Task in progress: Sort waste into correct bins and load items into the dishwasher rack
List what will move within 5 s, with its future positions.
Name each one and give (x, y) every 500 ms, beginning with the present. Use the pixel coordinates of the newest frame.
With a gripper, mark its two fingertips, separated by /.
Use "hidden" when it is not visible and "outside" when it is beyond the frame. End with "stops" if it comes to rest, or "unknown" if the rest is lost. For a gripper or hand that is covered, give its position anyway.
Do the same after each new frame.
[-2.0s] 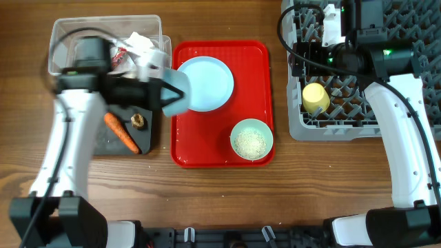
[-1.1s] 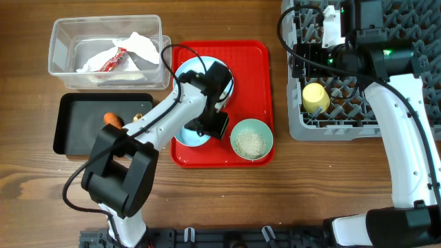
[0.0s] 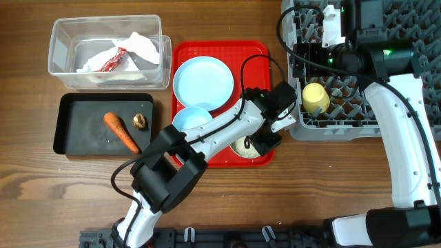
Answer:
green bowl: (249, 138) (250, 132) (246, 115) (195, 100) (130, 101) (119, 112) (114, 115) (104, 113) (97, 106) (87, 99) (81, 100)
white rice: (248, 143) (248, 137) (244, 120) (195, 104) (132, 103) (117, 114) (110, 120) (97, 127) (91, 130) stops
robot's left gripper: (258, 138)/(268, 151) (262, 142)/(265, 146) (262, 134)/(262, 134) (217, 89)/(217, 89) (137, 89)/(137, 89) (128, 99)/(128, 99) (116, 102)/(116, 102) (99, 105)/(99, 105) (89, 98)/(89, 98) (79, 91)/(79, 91) (64, 93)/(63, 93)
robot's right gripper: (291, 60)/(327, 58) (332, 30)/(367, 39) (348, 31)/(384, 43) (349, 31)/(385, 43) (349, 31)/(385, 43) (348, 36)/(384, 48) (346, 42)/(382, 54) (346, 46)/(381, 58) stops

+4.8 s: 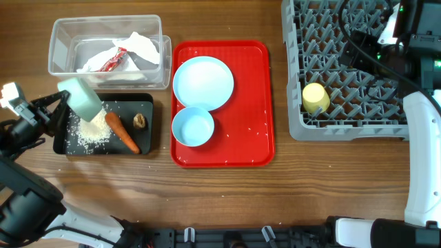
green bowl: (81, 99) (81, 101) (84, 98) (138, 75) (226, 70) (249, 112) (249, 123) (249, 123) (250, 121) (252, 115) (259, 80)
robot's left gripper: (67, 92)/(67, 92) (65, 94)/(65, 94) (61, 95)/(61, 95) (126, 67)/(126, 67) (237, 71)/(237, 71) (261, 115)/(261, 115) (249, 114)/(263, 122) (160, 52)/(188, 51) (131, 64)/(166, 56) stops
robot's right gripper: (345, 48)/(381, 60) (345, 49)/(381, 61) (345, 49)/(381, 61) (343, 45)/(378, 56) (342, 45)/(378, 57) (341, 49)/(377, 60) (340, 49)/(376, 59) (276, 54)/(307, 55) (255, 98)/(272, 95) (262, 111)/(266, 110) (268, 93)/(269, 93)

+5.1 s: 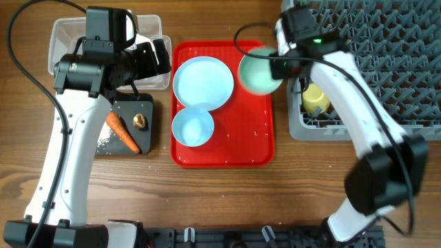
green bowl: (260, 71) (318, 19) (345, 25) (346, 31) hidden hidden hidden (317, 53) (320, 52) stops
robot's right gripper: (286, 61)/(287, 61) (357, 17)/(357, 17) (353, 22)/(355, 22) (348, 23)/(356, 23) (324, 22)/(360, 25) (339, 47)/(358, 59) (344, 47)/(345, 47) (327, 44)/(342, 51) (320, 55)/(331, 61) (340, 56)/(353, 64) (330, 62)/(337, 66)

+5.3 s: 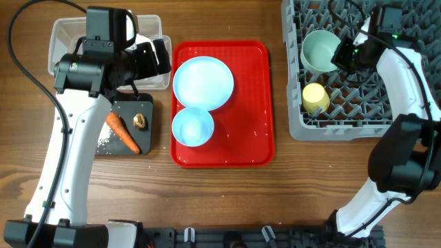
green bowl: (322, 52) (342, 36) (341, 31) (340, 25) (339, 22) (338, 19) (337, 17) hidden (333, 18) (329, 20) (339, 20)
robot's right gripper: (337, 61)/(338, 61) (400, 5)/(400, 5) (365, 8)/(365, 8) (349, 16)/(349, 16) (348, 16)/(349, 16) (341, 22)/(349, 18) (316, 26)/(336, 16) (324, 7)/(363, 14) (342, 27)/(354, 36) (339, 32)/(340, 33) (372, 24)/(372, 24)

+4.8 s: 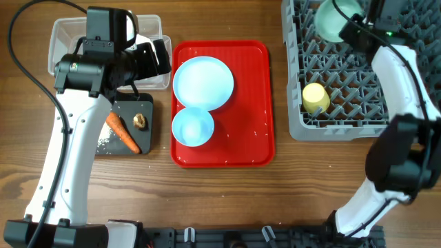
small blue bowl: (193, 127) (193, 127) (193, 127) (193, 127) (193, 127) (193, 127) (205, 115) (235, 87) (327, 44) (381, 43) (381, 43)
green bowl: (338, 19) (340, 21) (337, 29) (324, 45) (317, 55) hidden (315, 57) hidden (311, 59) stops
robot's right gripper: (354, 31)/(354, 31) (348, 28)/(348, 28) (342, 32)/(342, 32) (324, 39)/(329, 38) (306, 35)/(337, 28) (211, 91)/(231, 85) (205, 121)/(220, 113) (229, 116)/(229, 116) (365, 19)/(365, 19) (388, 40)/(389, 40) (386, 38)/(386, 38)

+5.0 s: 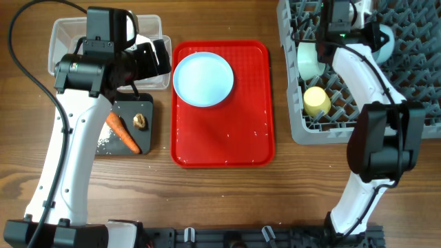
small blue bowl: (381, 43) (344, 66) (343, 68) (343, 70) (343, 70) (343, 70) (343, 70) (343, 70) (343, 70) (343, 70) hidden
light blue plate: (203, 79) (203, 79) (203, 79) (205, 81) (209, 85) hidden hidden hidden hidden (385, 30) (386, 31)
robot's right gripper: (386, 38)/(386, 38) (325, 47)/(352, 30) (300, 30)/(340, 19) (219, 71)/(238, 67) (235, 85)/(241, 84) (268, 69)/(269, 69) outside (433, 0)/(433, 0) (411, 16)/(418, 13) outside (303, 35)/(353, 17)

